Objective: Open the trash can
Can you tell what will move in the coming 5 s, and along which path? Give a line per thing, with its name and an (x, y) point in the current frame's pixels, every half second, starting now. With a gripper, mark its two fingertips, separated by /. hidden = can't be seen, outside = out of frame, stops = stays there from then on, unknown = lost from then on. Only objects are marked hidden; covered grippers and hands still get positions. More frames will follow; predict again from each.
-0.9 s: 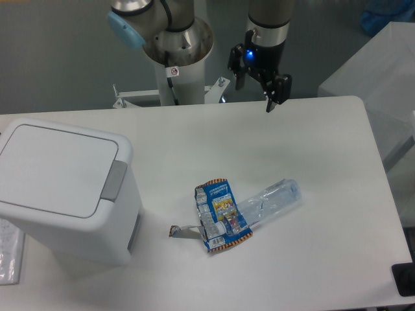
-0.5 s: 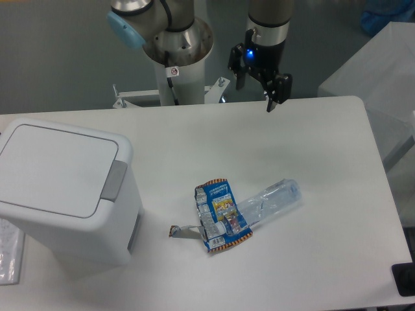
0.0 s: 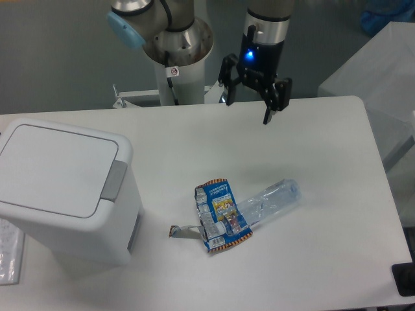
white trash can lid: (56, 170) (56, 170) (56, 170) (56, 170) (56, 170) (56, 170) (56, 170) (56, 170) (56, 169) (11, 144) (5, 141)
gripper: (258, 135)/(223, 117) (268, 146)/(224, 135) (253, 184)/(200, 177) (222, 195)/(169, 187) (193, 207)/(141, 198) (166, 215)/(116, 204) (158, 216)/(109, 204) stops

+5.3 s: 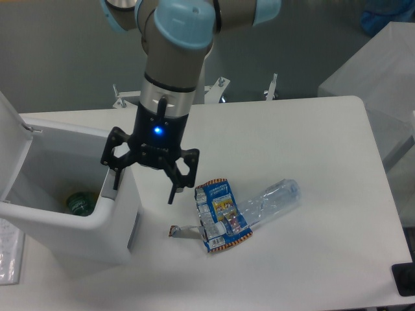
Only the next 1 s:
gripper: (160, 218)/(110, 205) (215, 216)/(166, 209) (274, 222)/(232, 211)

